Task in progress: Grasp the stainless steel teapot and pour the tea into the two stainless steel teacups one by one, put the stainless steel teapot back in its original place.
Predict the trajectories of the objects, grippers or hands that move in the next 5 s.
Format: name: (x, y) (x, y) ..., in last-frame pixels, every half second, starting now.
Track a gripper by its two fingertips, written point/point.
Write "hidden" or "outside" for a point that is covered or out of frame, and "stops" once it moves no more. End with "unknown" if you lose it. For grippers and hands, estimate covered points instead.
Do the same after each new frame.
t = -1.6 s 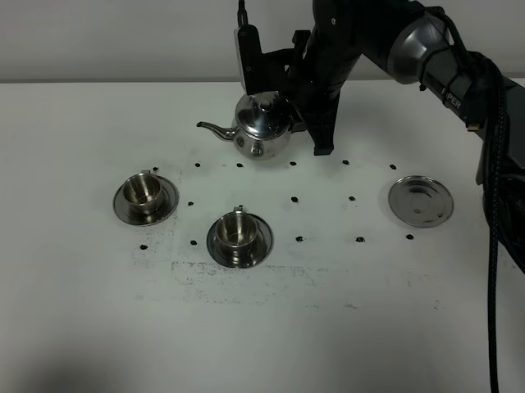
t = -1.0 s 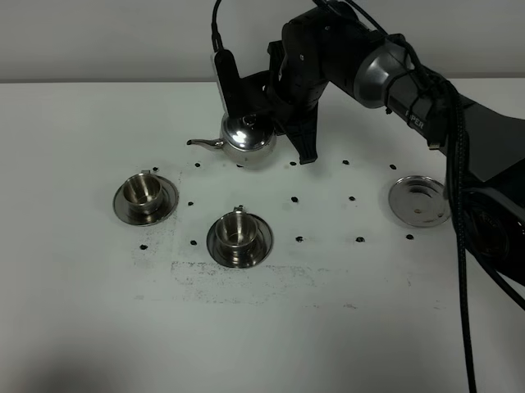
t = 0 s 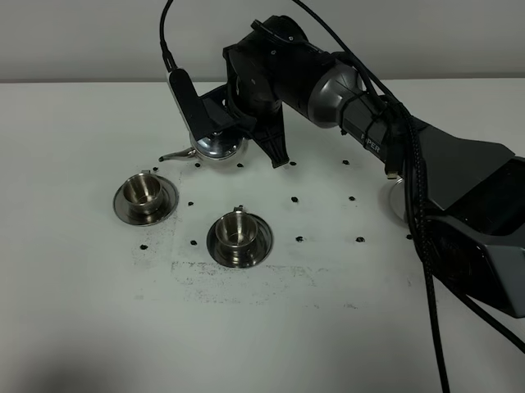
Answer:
stainless steel teapot: (217, 137) (214, 139) (210, 140) (212, 139) (202, 143) (199, 144) stops
black robot gripper: (252, 133)/(249, 126) (247, 133)/(244, 127) (243, 134)/(240, 128) (244, 133)/(241, 127) (235, 136)/(231, 130) (231, 137)/(228, 131) (231, 137)/(227, 130) (229, 136)/(226, 130) (227, 135)/(224, 129) (226, 133)/(223, 127) (225, 131)/(222, 124)

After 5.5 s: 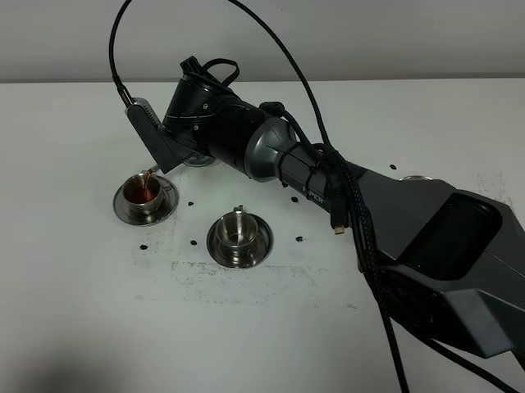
stainless steel teapot: (196, 140) (196, 139) (195, 139) (193, 140) (193, 140) (193, 140) (190, 141) (189, 142) (182, 139) (173, 135) (184, 141)
black robot gripper: (225, 129)/(221, 122) (225, 128)/(221, 121) (224, 127)/(220, 121) (222, 128)/(219, 121) (221, 128)/(218, 121) (221, 128)/(218, 121) (219, 129)/(215, 122) (217, 129)/(214, 123) (215, 136)/(213, 129) (212, 145)/(213, 138) (218, 161)/(221, 154)

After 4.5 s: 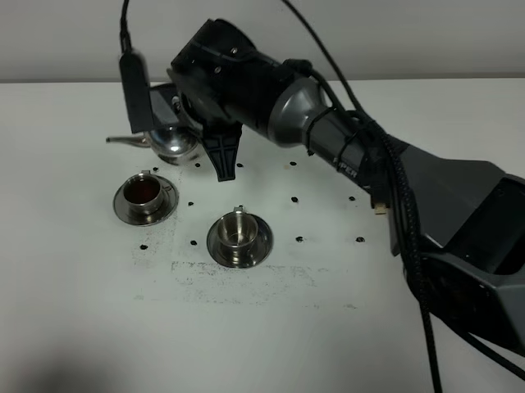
stainless steel teapot: (172, 135) (184, 141) (196, 147) (199, 155) (200, 161) (228, 126) (287, 135) (323, 182) (319, 203) (313, 201) (307, 214)
black robot gripper: (212, 146)/(212, 138) (218, 161)/(221, 155) (225, 177)/(229, 171) (226, 187)/(230, 181) (226, 192)/(231, 186) (259, 159)/(264, 153) (322, 165)/(327, 158) (363, 203)/(366, 196) (362, 218)/(365, 211) (359, 217)/(361, 209) (353, 228)/(355, 221)

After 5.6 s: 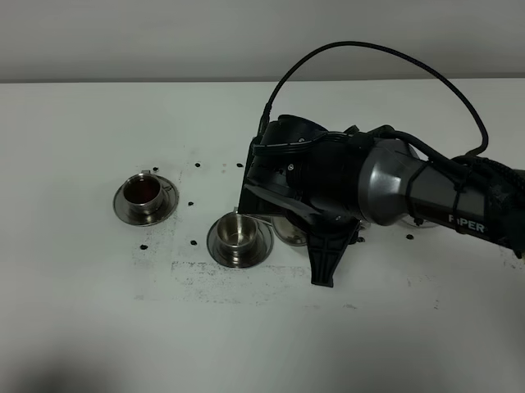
black robot gripper: (345, 230)/(347, 223) (344, 224)/(345, 217) (342, 221)/(342, 214) (341, 221)/(341, 213) (341, 219)/(341, 211) (341, 212)/(340, 205) (340, 210)/(339, 203) (339, 208)/(337, 201) (338, 205)/(336, 198) stops

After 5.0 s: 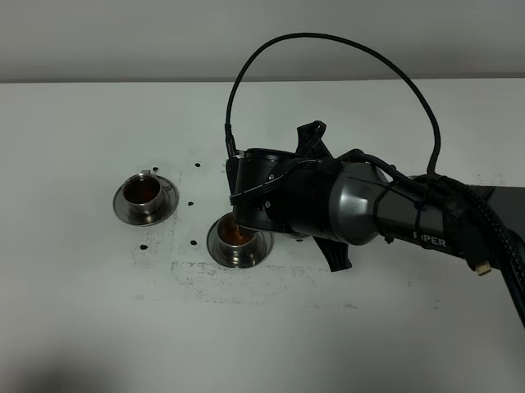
black robot gripper: (337, 201)/(335, 195) (337, 201)/(335, 194) (337, 200)/(335, 193) (337, 199)/(334, 192) (337, 198)/(334, 192) (337, 198)/(334, 192) (336, 196)/(333, 190) (336, 194)/(332, 188) (334, 191)/(331, 184) stops

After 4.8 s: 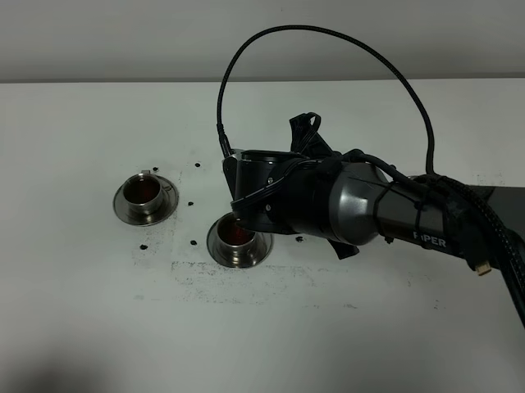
stainless steel teapot: (296, 201) (292, 205) (275, 186) (296, 176) (294, 218) (298, 232) (325, 218) (372, 181) (412, 153) (415, 165) (418, 178)
black robot gripper: (333, 190)/(330, 183) (331, 195)/(327, 188) (319, 191)/(320, 183) (332, 216)/(336, 209) (326, 261)/(331, 255) (329, 278)/(335, 273) (353, 264)/(359, 259) (394, 226)/(401, 222) (428, 196)/(436, 193) (429, 207)/(437, 204) (430, 218)/(438, 215)

